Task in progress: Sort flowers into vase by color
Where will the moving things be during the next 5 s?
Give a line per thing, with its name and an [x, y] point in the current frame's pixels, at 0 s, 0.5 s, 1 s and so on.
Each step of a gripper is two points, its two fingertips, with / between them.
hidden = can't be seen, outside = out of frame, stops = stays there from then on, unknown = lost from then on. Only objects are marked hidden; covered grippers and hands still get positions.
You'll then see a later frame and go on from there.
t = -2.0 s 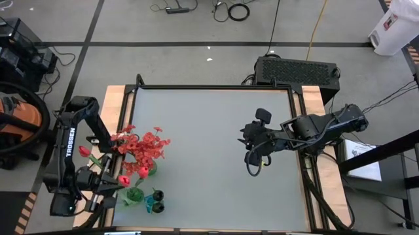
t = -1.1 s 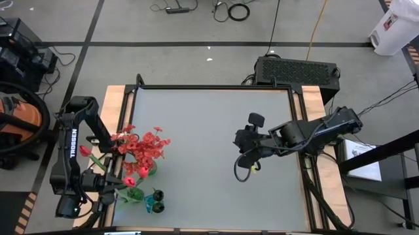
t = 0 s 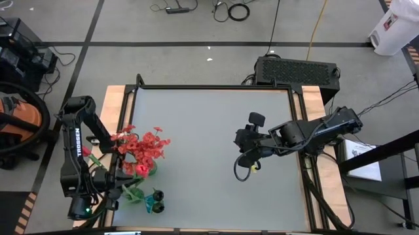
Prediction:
red tulip with green stem: [133, 184] [134, 184] [135, 184] [136, 183] [136, 186] [137, 189] [136, 192] [133, 201] stops
robot's left gripper: [139, 179]/[139, 179] [141, 180]/[141, 181] [142, 180]/[142, 180] [143, 179]/[143, 180] [144, 181]/[144, 182] [145, 186]/[145, 187] [146, 190]/[145, 192] [143, 196]/[141, 207] [141, 190]/[139, 201] [135, 190]/[133, 200] [133, 179]/[130, 190]

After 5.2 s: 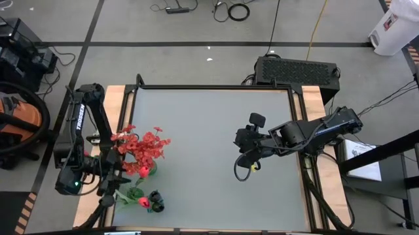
robot's left gripper: [133, 173]/[131, 182] [128, 171]/[123, 181] [121, 159]/[115, 172] [136, 118]/[140, 131] [123, 68]/[131, 77] [134, 62]/[144, 68] [130, 69]/[139, 74] [144, 94]/[150, 100] [146, 97]/[152, 103] [153, 97]/[159, 101] [152, 92]/[159, 97]
robot's right gripper: [234, 142]/[237, 134] [235, 141]/[237, 134] [235, 141]/[237, 134] [234, 141]/[237, 134] [235, 141]/[237, 134] [234, 141]/[236, 134] [234, 141]/[236, 134] [236, 135]/[239, 128] [229, 140]/[232, 133] [224, 148]/[226, 142] [225, 149]/[226, 142]

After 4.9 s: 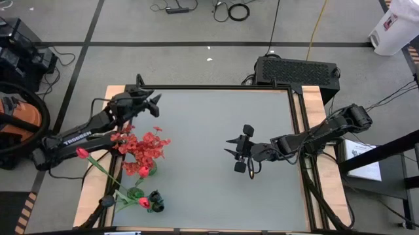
robot's left gripper: [155, 90]/[161, 94] [152, 101]/[158, 105] [159, 111]/[163, 117] stops
robot's right gripper: [225, 149]/[226, 142] [225, 149]/[226, 142] [220, 160]/[221, 154] [220, 161]/[220, 155] [234, 157]/[234, 151] [252, 151]/[251, 144] [260, 152]/[259, 145] stops

